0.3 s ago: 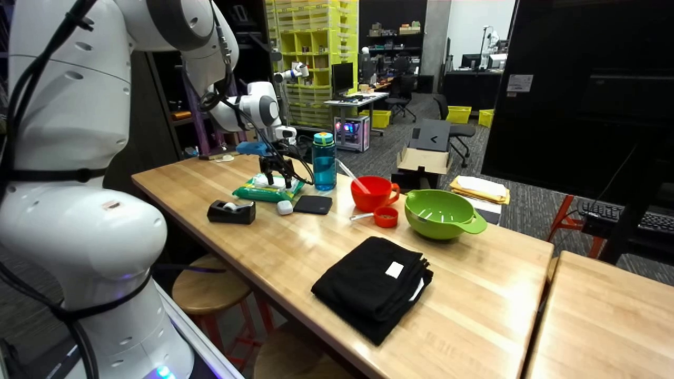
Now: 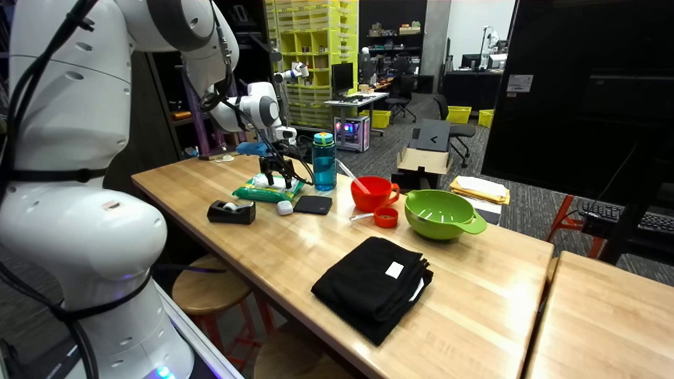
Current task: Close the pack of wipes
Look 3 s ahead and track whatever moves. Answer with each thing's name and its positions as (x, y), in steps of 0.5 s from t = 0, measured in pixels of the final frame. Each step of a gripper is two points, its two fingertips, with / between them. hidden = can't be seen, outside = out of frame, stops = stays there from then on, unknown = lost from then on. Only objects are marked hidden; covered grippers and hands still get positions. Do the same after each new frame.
gripper: (289, 188)/(273, 185) (289, 186)/(273, 183) (286, 179)/(269, 176) (281, 173)/(265, 170) (270, 169)/(255, 166) (261, 168)/(246, 165) (245, 173)/(231, 170)

